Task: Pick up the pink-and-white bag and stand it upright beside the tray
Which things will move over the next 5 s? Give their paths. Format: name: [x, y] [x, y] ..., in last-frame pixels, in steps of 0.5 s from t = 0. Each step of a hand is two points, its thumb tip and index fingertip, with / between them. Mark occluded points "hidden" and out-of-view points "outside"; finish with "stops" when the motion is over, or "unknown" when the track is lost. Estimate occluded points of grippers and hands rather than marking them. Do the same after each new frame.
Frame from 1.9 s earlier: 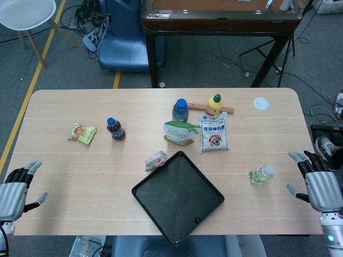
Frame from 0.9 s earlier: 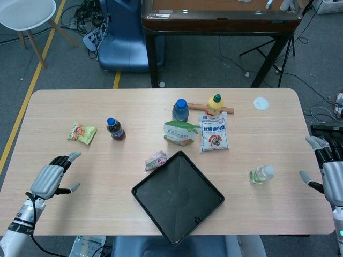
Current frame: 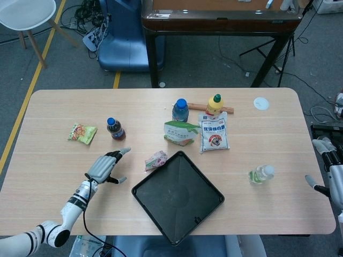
pink-and-white bag: [156, 161] [156, 161] [156, 161] [156, 161] [156, 161] [152, 159] [146, 159] [145, 170] [140, 172] [137, 172] [135, 171]
left robot hand: [126, 178]/[130, 149] [140, 173]/[144, 145] [151, 171]/[154, 144] [157, 170]/[161, 146] [158, 169]/[165, 149] [151, 165]/[160, 151] [146, 164]/[157, 151] [147, 169]/[158, 160] [138, 158]/[156, 164] [137, 161]/[154, 167] [135, 161]/[151, 164]
right robot hand: [307, 176]/[313, 141] [311, 178]/[319, 142] [316, 179]/[323, 140] [320, 180]/[329, 143] [322, 180]/[333, 145] [322, 180]/[334, 145] [318, 180]/[328, 143] [317, 180]/[323, 139] [318, 182]/[328, 145] [320, 182]/[330, 146] [322, 182]/[334, 146]

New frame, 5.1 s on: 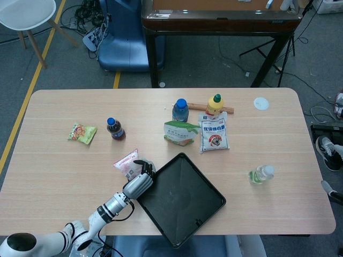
pink-and-white bag: [135, 171] [131, 172] [130, 171] [133, 172] [138, 173] [135, 168] [132, 169] [134, 171] [139, 170] [143, 171] [145, 173]
left robot hand: [134, 161]/[150, 163] [132, 163]/[147, 163] [130, 163]/[145, 163] [132, 164]/[149, 165] [135, 163]/[154, 166] [133, 166]/[147, 158] [131, 173]/[144, 156] [133, 177]/[147, 156] [138, 177]/[153, 150] [141, 179]/[154, 149] [147, 180]/[156, 152]

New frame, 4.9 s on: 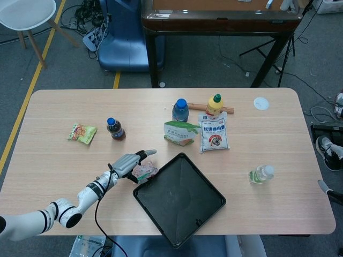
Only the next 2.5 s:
left robot hand: [147, 180]/[156, 152] [147, 182]/[156, 153] [147, 185]/[157, 154] [139, 179]/[147, 145] [115, 168]/[116, 132] [72, 155]/[61, 119]
right robot hand: [319, 180]/[330, 146] [319, 180]/[330, 146] [319, 181]/[332, 146] [316, 179]/[323, 140] [309, 178]/[316, 144] [298, 179]/[300, 146]

